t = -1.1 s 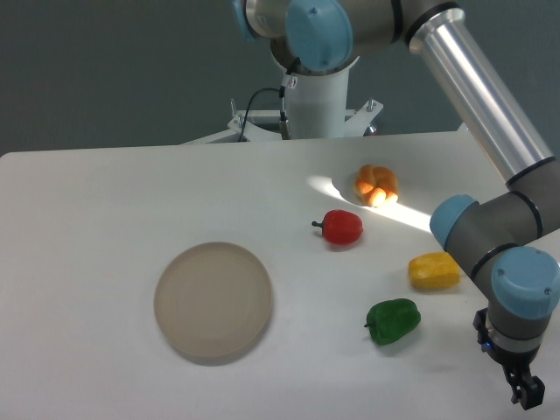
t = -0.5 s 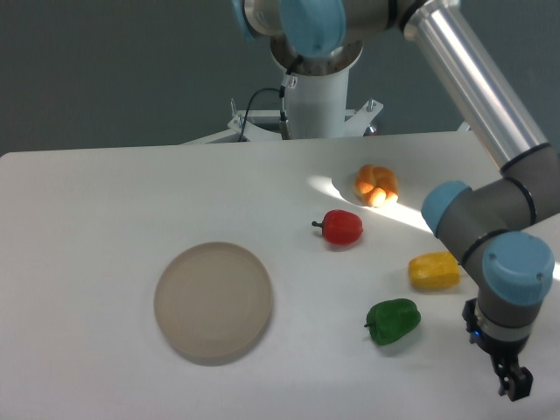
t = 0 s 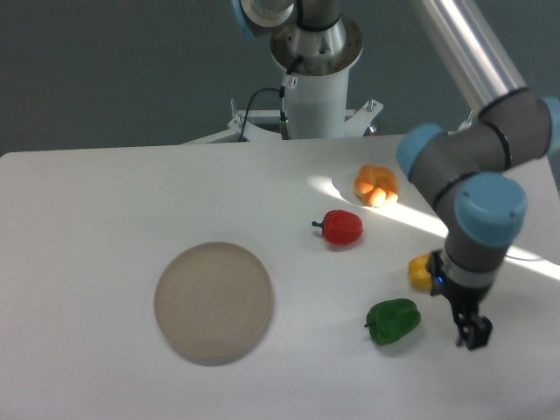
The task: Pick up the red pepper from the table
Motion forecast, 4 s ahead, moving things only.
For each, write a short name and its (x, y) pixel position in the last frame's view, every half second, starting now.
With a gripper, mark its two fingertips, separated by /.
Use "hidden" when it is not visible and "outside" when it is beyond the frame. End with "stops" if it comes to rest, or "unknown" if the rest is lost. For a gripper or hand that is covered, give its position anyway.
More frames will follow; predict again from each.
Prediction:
gripper: (462, 344)/(437, 297) (404, 275)/(387, 233) (369, 240)/(358, 200) (359, 236)/(348, 198) (352, 239)/(342, 201) (352, 247)/(342, 209) (351, 249)/(342, 212) (351, 246)/(345, 221) (353, 250)/(347, 226)

